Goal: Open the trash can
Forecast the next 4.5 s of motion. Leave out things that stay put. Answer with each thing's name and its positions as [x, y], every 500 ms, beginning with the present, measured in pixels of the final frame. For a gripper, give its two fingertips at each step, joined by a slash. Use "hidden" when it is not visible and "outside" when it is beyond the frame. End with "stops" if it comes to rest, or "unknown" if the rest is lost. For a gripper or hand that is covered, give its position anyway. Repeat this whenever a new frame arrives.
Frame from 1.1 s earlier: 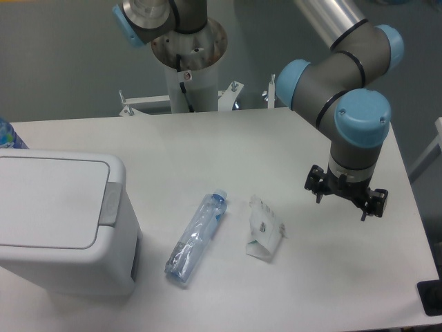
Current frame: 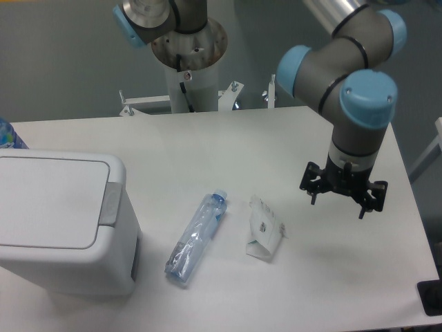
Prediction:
gripper: [360, 213]/[318, 199] [331, 216]/[282, 211] [267, 225]/[214, 221] [207, 216]/[151, 207] [169, 215]/[115, 205] [167, 213]/[115, 203] [168, 215]/[116, 205] [168, 215]/[116, 206] [168, 216]/[116, 206] [249, 211]/[195, 208]

